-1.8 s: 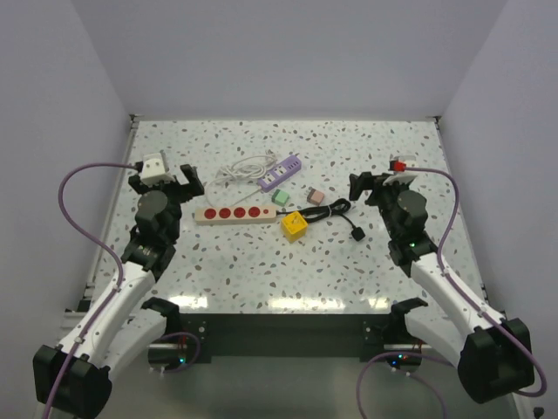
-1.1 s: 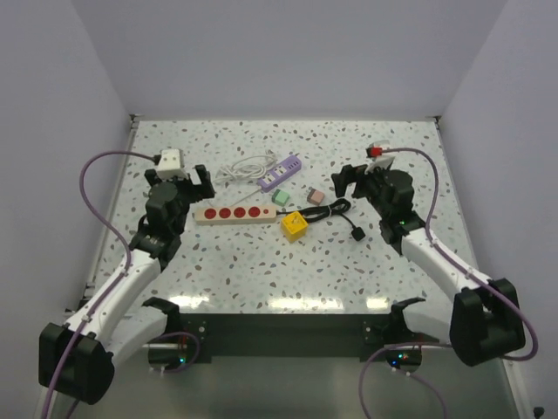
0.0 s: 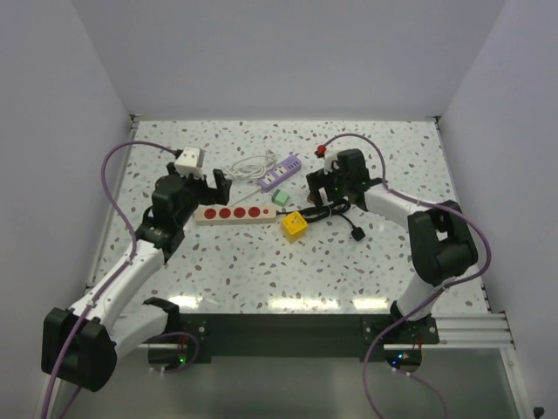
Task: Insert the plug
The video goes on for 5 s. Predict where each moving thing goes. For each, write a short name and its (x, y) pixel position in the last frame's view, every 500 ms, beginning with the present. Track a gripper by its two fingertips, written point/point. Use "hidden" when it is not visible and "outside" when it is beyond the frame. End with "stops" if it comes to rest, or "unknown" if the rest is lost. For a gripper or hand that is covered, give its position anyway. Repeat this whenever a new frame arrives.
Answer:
pink plug adapter: (316, 196) (316, 196) (316, 196) hidden hidden (291, 198) (289, 202) (290, 204) (293, 204) (285, 190) (273, 180)
robot's left gripper: (201, 175)/(230, 180) (201, 175)/(231, 180) (202, 176)/(231, 181) (203, 174)/(232, 180) (227, 177)/(251, 186) (255, 183)/(271, 193) (271, 192)/(285, 201) (282, 199)/(292, 206) (292, 202)/(295, 205) (291, 194)/(294, 199) (266, 175)/(270, 180)
robot's right gripper: (310, 197)/(333, 185) (308, 201)/(330, 189) (310, 200)/(328, 190) (313, 201)/(324, 194) (305, 199)/(316, 189) (290, 206)/(299, 194) (287, 210)/(295, 197) (288, 214)/(295, 200) (290, 215)/(298, 202) (292, 218)/(307, 194) (286, 206)/(306, 181)

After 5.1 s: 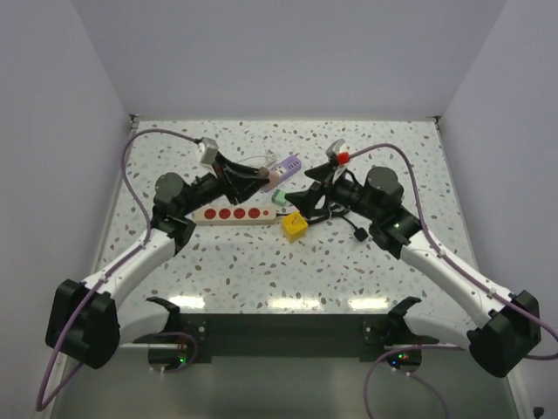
pink plug adapter: (269, 178) (271, 179) (280, 184) (289, 186) (293, 187) (297, 187) (302, 181) (287, 174) (263, 188) (259, 199) (258, 196)
robot's left gripper: (264, 172)/(268, 178) (266, 172)/(269, 180) (276, 178)/(278, 187) (286, 181)/(287, 190) (289, 183)/(290, 193) (294, 176)/(296, 201) (258, 164)/(272, 185) (213, 174)/(240, 178) (203, 188)/(231, 188) (202, 203)/(229, 199) (201, 214)/(227, 207)
robot's right gripper: (286, 195)/(304, 172) (282, 196)/(285, 170) (285, 200)/(286, 171) (290, 197)/(291, 182) (292, 196)/(293, 185) (298, 195)/(300, 184) (303, 188)/(308, 179) (287, 178)/(291, 170) (265, 193)/(268, 185) (263, 203)/(265, 195) (262, 197)/(263, 189)

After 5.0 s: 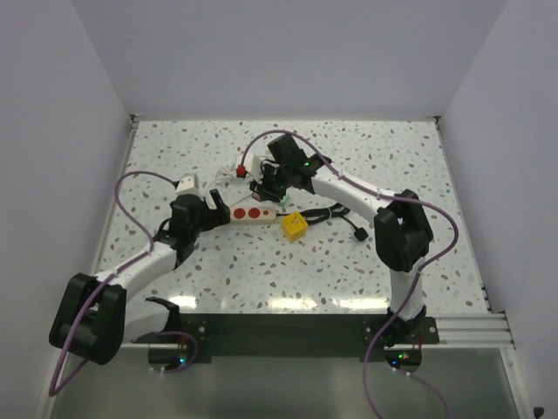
pink plug adapter: (258, 196) (260, 201) hidden (263, 208) (266, 219) hidden hidden hidden hidden hidden hidden
yellow cube socket: (294, 226) (294, 226) (294, 226) (293, 232) (291, 257) stops
black bundled power cord: (330, 216) (330, 216) (330, 216) (328, 218) (321, 231) stops
robot's left gripper: (201, 215)/(227, 208) (206, 220)/(231, 213) (207, 223)/(232, 216) (210, 217)/(234, 210) (220, 210)/(243, 206) stops
robot's right gripper: (262, 197)/(263, 189) (264, 204)/(265, 195) (266, 201)/(267, 192) (266, 210)/(267, 202) (267, 223)/(268, 216) (258, 220)/(260, 212) (261, 220)/(265, 213) (261, 221)/(265, 214) stops

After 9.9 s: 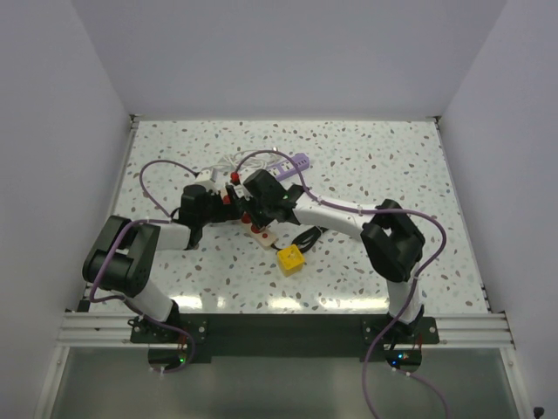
green plug adapter: hidden hidden hidden (281, 198) (281, 198) (281, 198) hidden hidden hidden (272, 209) (274, 209)
robot's left gripper: (224, 207)/(247, 205) (225, 206)/(247, 205) (225, 206)/(247, 205) (225, 207)/(247, 206) (225, 208)/(248, 206) (225, 208)/(247, 206) (224, 199)/(246, 199) (246, 200)/(266, 207) (255, 203)/(270, 209) (265, 209)/(273, 214) (271, 211)/(274, 213)
robot's right gripper: (256, 222)/(262, 216) (258, 230)/(270, 219) (258, 224)/(274, 207) (277, 193)/(297, 176) (281, 208)/(295, 189) (281, 204)/(289, 192) (286, 205)/(292, 195) (269, 215)/(274, 202) (269, 221)/(274, 208) (273, 220)/(278, 206) (276, 220)/(281, 206)

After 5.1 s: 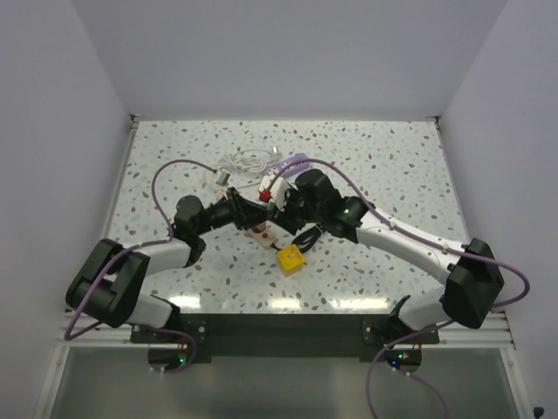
green plug adapter: (274, 209) (270, 206) (265, 203) (264, 200) (265, 200) (267, 200) (262, 166) (256, 180) (244, 192) (246, 198) (245, 200)
robot's left gripper: (272, 211)/(275, 214) (264, 204)/(266, 209) (261, 202)/(263, 208) (262, 201)/(264, 208) (263, 201)/(265, 208) (264, 197)/(267, 210) (242, 192)/(253, 198) (215, 200)/(235, 198) (209, 201)/(230, 198) stops
robot's right gripper: (276, 221)/(282, 203) (285, 206)/(303, 178) (276, 207)/(285, 180) (269, 208)/(273, 183) (268, 204)/(268, 193) (269, 203)/(269, 195) (265, 168)/(268, 161) (257, 188)/(262, 183) (242, 194)/(247, 188) (243, 200)/(248, 195) (241, 201)/(246, 196)

